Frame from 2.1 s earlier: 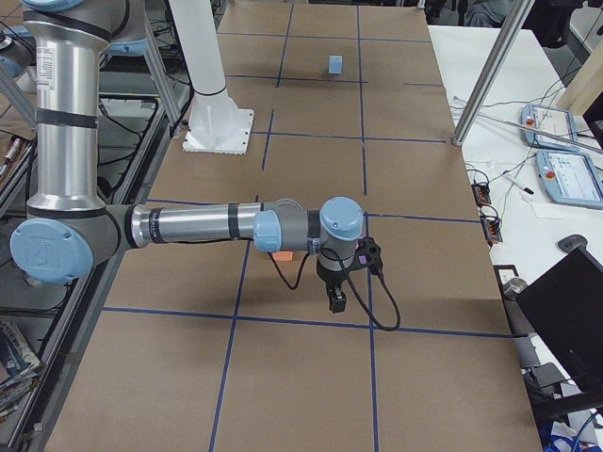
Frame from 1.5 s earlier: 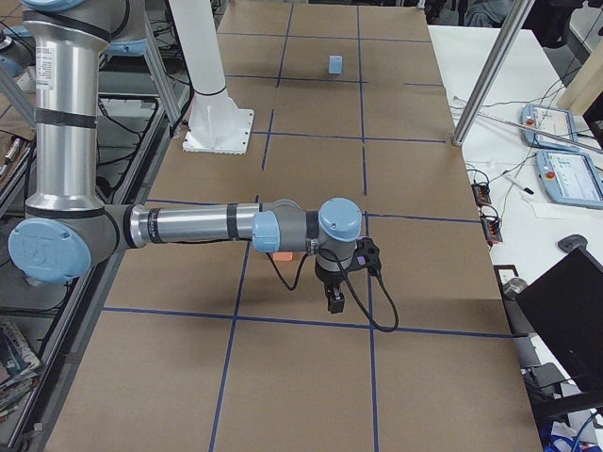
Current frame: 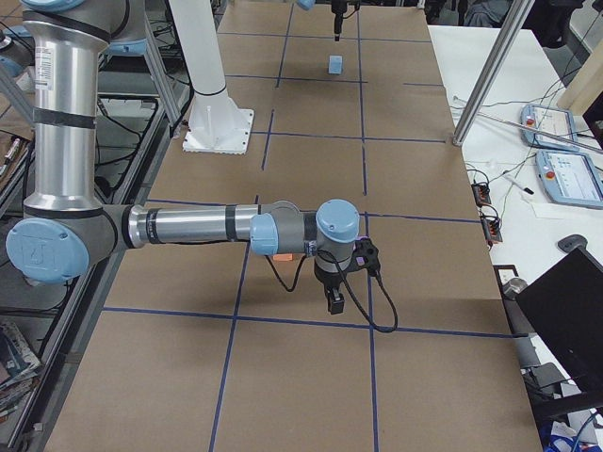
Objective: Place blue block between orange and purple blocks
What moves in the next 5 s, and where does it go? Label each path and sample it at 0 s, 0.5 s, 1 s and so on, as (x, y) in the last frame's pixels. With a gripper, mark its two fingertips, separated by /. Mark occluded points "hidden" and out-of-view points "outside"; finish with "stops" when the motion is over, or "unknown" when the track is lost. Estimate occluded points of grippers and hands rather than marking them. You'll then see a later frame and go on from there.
light blue block: (335, 65) (335, 65) (335, 65) (340, 68) (346, 74) (338, 102) (332, 122) (330, 129) (330, 129) hidden hidden
robot's left gripper: (338, 42)/(337, 50) (335, 60)/(335, 68) (334, 67)/(334, 76) (335, 70)/(334, 76) (344, 75)/(344, 82) (335, 102)/(335, 110) (329, 126)/(329, 134) (329, 125)/(329, 137) (338, 97)/(338, 110) (349, 47)/(344, 59) (347, 13)/(342, 24)
robot's right gripper: (323, 278)/(332, 309) (322, 279)/(330, 310) (321, 280)/(329, 311) (321, 280)/(329, 311) (321, 280)/(329, 311) (321, 280)/(329, 311) (320, 281)/(329, 312) (319, 282)/(327, 313) (321, 279)/(329, 310) (331, 260)/(340, 290) (341, 202)/(348, 227)

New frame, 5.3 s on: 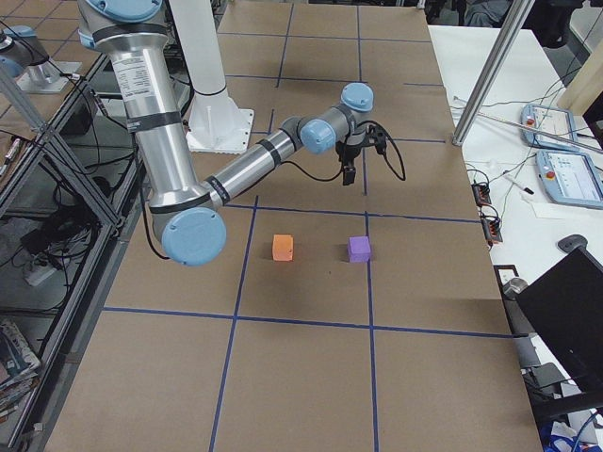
light blue block: hidden hidden hidden (330, 129) (330, 129) (330, 129) (332, 129) (337, 130) (342, 130) (347, 170) (336, 215)
robot's right gripper: (342, 166)/(346, 188) (331, 125)/(332, 144) (332, 110)/(332, 125) (331, 111)/(331, 125) (329, 120)/(329, 133) (328, 125)/(329, 137) (329, 124)/(329, 136) (329, 125)/(329, 135) (339, 125)/(340, 133) (346, 158)/(349, 169) (335, 212)/(339, 225)

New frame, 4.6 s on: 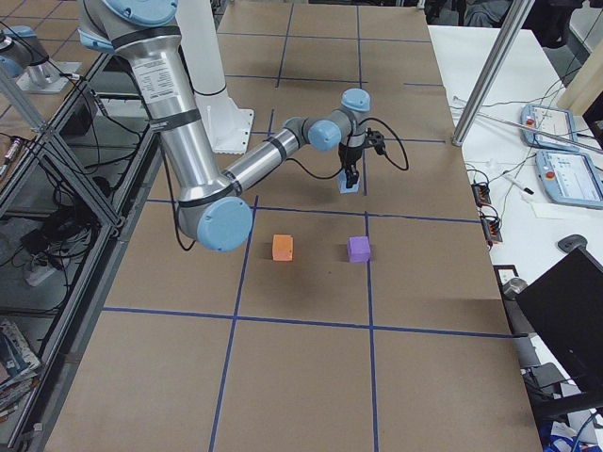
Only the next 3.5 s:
light blue block: (349, 182) (332, 227) (327, 234) (323, 237) (320, 239) hidden hidden hidden
robot's right gripper: (345, 175)/(349, 186) (331, 220)/(334, 234) (323, 233)/(324, 247) (319, 237)/(320, 251) (322, 223)/(324, 244) (333, 230)/(338, 255) (323, 263)/(330, 293) (308, 278)/(310, 310)

